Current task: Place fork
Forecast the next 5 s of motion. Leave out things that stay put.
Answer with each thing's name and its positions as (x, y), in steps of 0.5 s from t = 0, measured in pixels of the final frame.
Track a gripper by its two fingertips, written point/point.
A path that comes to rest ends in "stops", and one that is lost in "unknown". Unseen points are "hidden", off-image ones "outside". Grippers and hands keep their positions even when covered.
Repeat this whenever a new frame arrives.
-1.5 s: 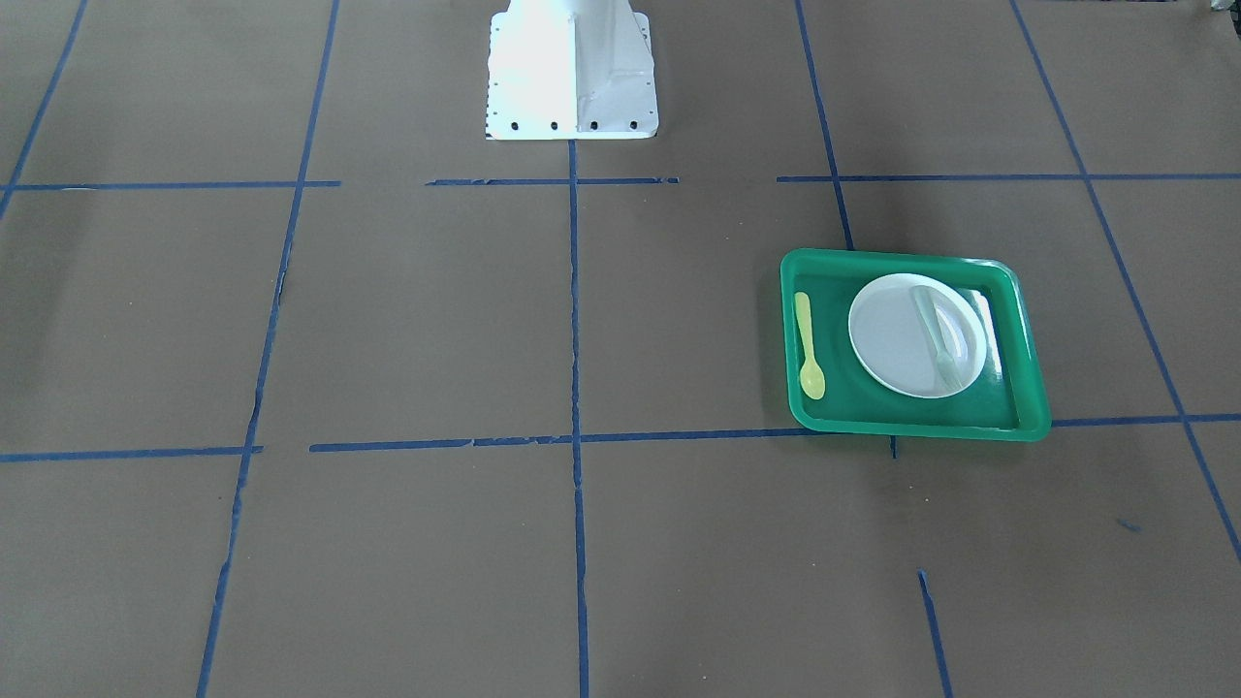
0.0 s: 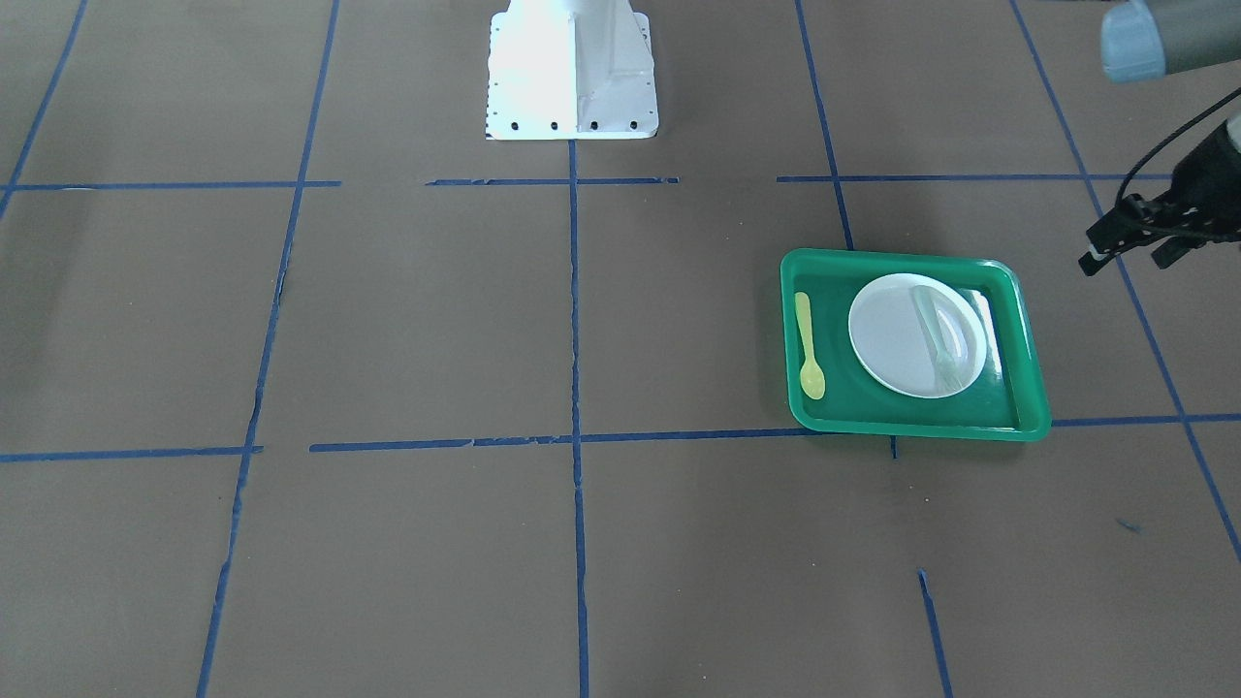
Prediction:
pale green plastic fork: (937, 335) (937, 335) (937, 335) (937, 335) (937, 335) (937, 335) (938, 335) (934, 335) (941, 330) (957, 320) (972, 329)
robot's left gripper: (1155, 265)/(1088, 269) (1077, 282)/(1010, 288) (1013, 317)/(946, 321) (982, 339)/(920, 344) (963, 341)/(902, 345) (951, 341)/(897, 343) (941, 340)/(904, 341) (933, 339)/(910, 340) (925, 336)/(914, 337) (947, 316)/(935, 315) (1000, 335)/(988, 334)

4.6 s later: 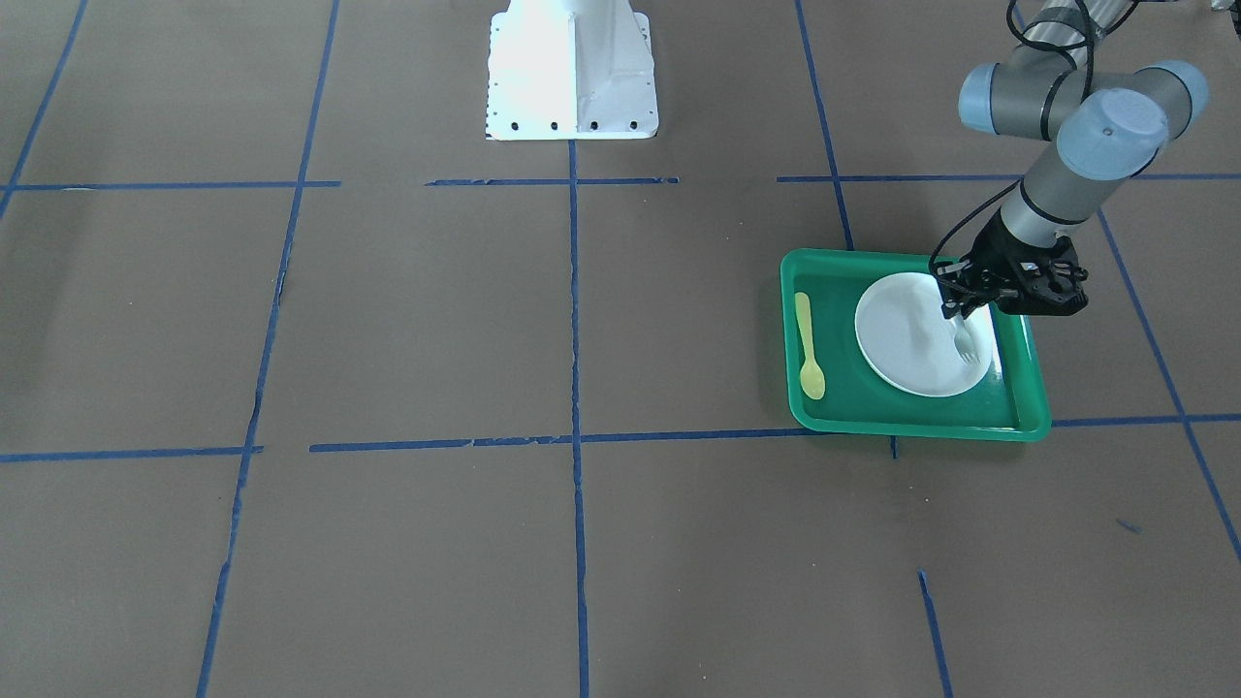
pale green plastic fork: (960, 318) (975, 331) (989, 344) stops
robot's left gripper: (954, 318)/(943, 317) (1005, 337)/(993, 336) (1014, 341)/(1000, 340) (1041, 340)/(984, 334) (1166, 347)/(1087, 325) outside outside outside outside stops

